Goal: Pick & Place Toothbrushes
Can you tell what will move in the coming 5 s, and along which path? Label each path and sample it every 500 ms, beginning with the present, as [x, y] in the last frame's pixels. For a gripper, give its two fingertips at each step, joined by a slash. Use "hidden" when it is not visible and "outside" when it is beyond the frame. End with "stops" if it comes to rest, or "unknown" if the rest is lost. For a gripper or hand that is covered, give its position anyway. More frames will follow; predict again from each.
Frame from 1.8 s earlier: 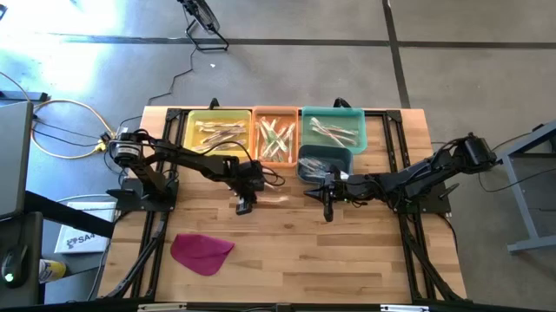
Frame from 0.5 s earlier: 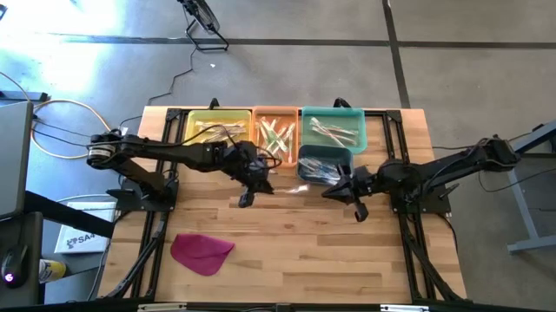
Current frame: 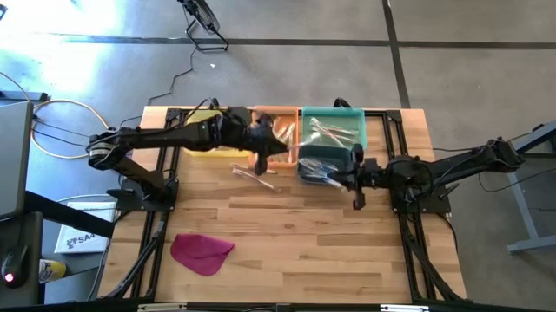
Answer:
wrapped white toothbrush: [298, 144] [302, 130] [304, 127] [302, 134] [304, 144] [308, 154] stops
robot's left gripper: [289, 150]/[289, 151] [294, 137]/[294, 138] [296, 133]/[296, 134] [296, 138]/[296, 139] [297, 146]/[297, 147] [303, 156]/[303, 157] stops
robot's right gripper: [327, 175]/[327, 175] [331, 154]/[331, 154] [331, 153]/[331, 153] [321, 150]/[324, 143] [312, 151]/[315, 142] [311, 154]/[313, 145] [309, 159]/[310, 149] [319, 161]/[320, 151] [313, 161]/[313, 151] [311, 158]/[313, 148] [312, 155]/[312, 151]

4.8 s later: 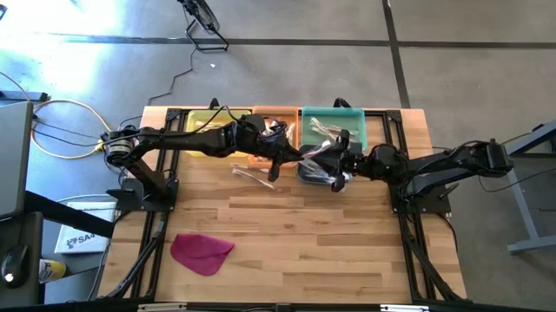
wrapped white toothbrush: [310, 153] [310, 154] [310, 154] [310, 154] [310, 154] [311, 151] [313, 146] [318, 131] [332, 113] [340, 107] [343, 109]
robot's left gripper: [304, 156]/[304, 157] [304, 156]/[304, 157] [304, 155]/[304, 159] [304, 149]/[304, 159] [304, 149]/[304, 160] [299, 152]/[299, 162] [284, 137]/[283, 147] [259, 143]/[259, 153] [252, 124]/[256, 134] [251, 126]/[254, 135] [235, 121]/[242, 127]
robot's right gripper: [312, 157]/[312, 150] [312, 154]/[312, 153] [312, 153]/[312, 153] [312, 154]/[312, 153] [312, 154]/[312, 153] [312, 151]/[312, 150] [313, 146]/[313, 146] [314, 130]/[314, 130] [329, 110]/[329, 109] [335, 107]/[335, 107] [341, 110]/[341, 110]

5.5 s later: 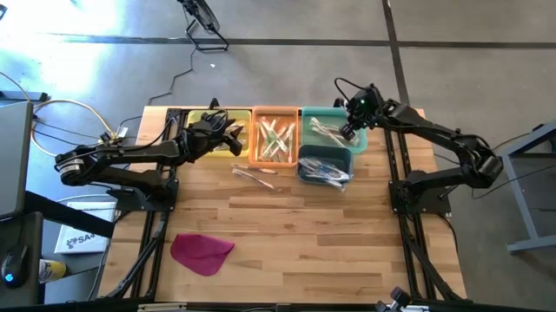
wrapped white toothbrush: [345, 119] [339, 121] [334, 125] stops
robot's left gripper: [236, 120]/[243, 126] [236, 120]/[243, 126] [236, 120]/[243, 126] [236, 120]/[243, 127] [236, 121]/[243, 126] [241, 127]/[247, 131] stops
robot's right gripper: [347, 118]/[347, 117] [344, 120]/[349, 116] [329, 118]/[332, 115] [319, 101]/[319, 101] [304, 119]/[304, 119] [305, 111]/[305, 111] [311, 99]/[311, 98] stops

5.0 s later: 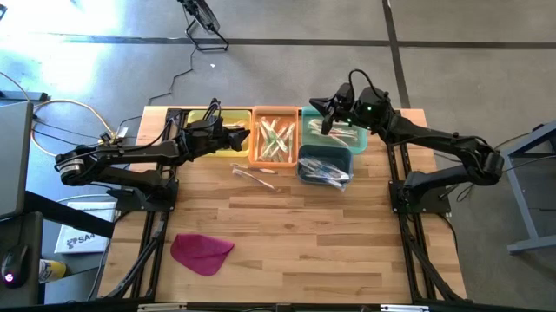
robot's left gripper: [245, 129]/[250, 131] [247, 130]/[251, 132] [251, 127]/[255, 133] [249, 123]/[253, 131] [249, 124]/[253, 132] [259, 136]/[262, 145] [268, 147]/[270, 157] [266, 157]/[267, 166] [268, 174]/[266, 183] [268, 181]/[266, 190] [266, 184]/[264, 193]
robot's right gripper: [310, 101]/[310, 101] [324, 95]/[324, 95] [325, 95]/[325, 95] [325, 97]/[325, 97] [324, 97]/[325, 97] [324, 97]/[325, 97] [324, 102]/[324, 101] [325, 106]/[325, 106] [325, 106]/[325, 106] [325, 107]/[325, 107] [321, 111]/[321, 111]

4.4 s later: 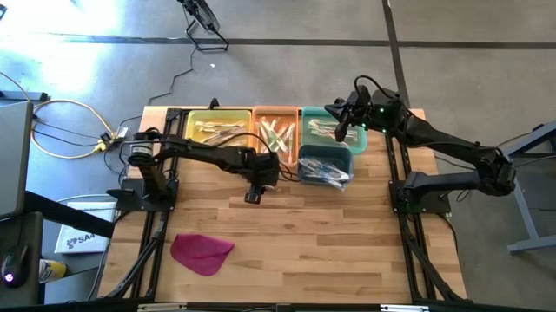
wrapped pinkish toothbrush: [255, 179] [255, 179] [255, 179] [254, 184] [254, 189] [255, 188] [252, 168] [242, 137] [228, 124] [222, 126] [221, 131]
robot's left gripper: [268, 180]/[266, 189] [266, 183]/[264, 192] [266, 186]/[264, 194] [266, 189]/[265, 192] [265, 190]/[265, 191] [270, 190]/[270, 191] [267, 169]/[267, 170] [256, 135]/[256, 136] [242, 118]/[242, 119] [231, 128]/[231, 129] [230, 134]/[231, 135]

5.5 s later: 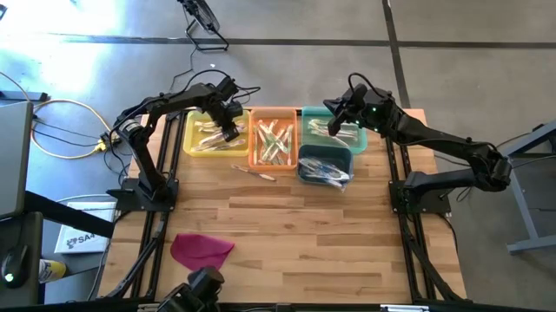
robot's left gripper: [232, 131]/[233, 133] [229, 128]/[233, 134] [233, 132]/[238, 137] [239, 134]/[242, 141] [227, 133]/[228, 143] [230, 136]/[230, 147] [236, 145]/[235, 155] [241, 142]/[241, 153] [241, 155]/[240, 166] [242, 159]/[241, 169] [240, 163]/[239, 173]

